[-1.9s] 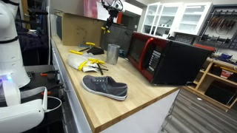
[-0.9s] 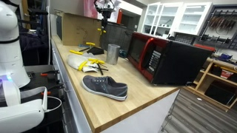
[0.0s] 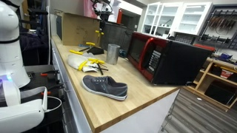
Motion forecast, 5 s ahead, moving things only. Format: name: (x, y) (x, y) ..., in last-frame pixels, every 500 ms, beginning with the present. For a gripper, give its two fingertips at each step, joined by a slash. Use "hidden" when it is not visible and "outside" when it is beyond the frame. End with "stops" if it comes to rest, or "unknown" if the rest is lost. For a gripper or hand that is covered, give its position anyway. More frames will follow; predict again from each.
small yellow T-handle hex key: (98, 37) (94, 38) (92, 40) (92, 40) (93, 41) (96, 41) (96, 42) (95, 41) (95, 40) (95, 40) (92, 40)
gripper: (100, 33)/(101, 33) (96, 35)/(96, 36) (94, 36)/(94, 37) (93, 37)/(93, 37) (94, 37)/(94, 38) (97, 38)/(97, 38) (97, 38)/(97, 38) (96, 38)/(96, 39) (96, 37)/(96, 38) (96, 36)/(97, 37) (93, 36)/(93, 37)

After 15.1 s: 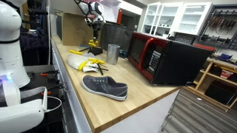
gripper: (95, 42)/(95, 42) (94, 42)/(95, 42) (94, 42)/(95, 42) (95, 42)/(95, 42) (95, 42)/(95, 42) (95, 42)/(94, 42) (94, 42)/(94, 42) (93, 43)/(93, 43) (94, 40)/(93, 41) (95, 36)/(94, 38) (99, 29)/(95, 32)

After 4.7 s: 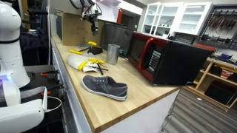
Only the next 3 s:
gripper: (97, 34)/(94, 36) (100, 25)/(95, 28) (96, 22)/(91, 24) (93, 24)/(87, 23) (92, 21)/(86, 20) (94, 14)/(88, 15) (94, 11)/(88, 12)

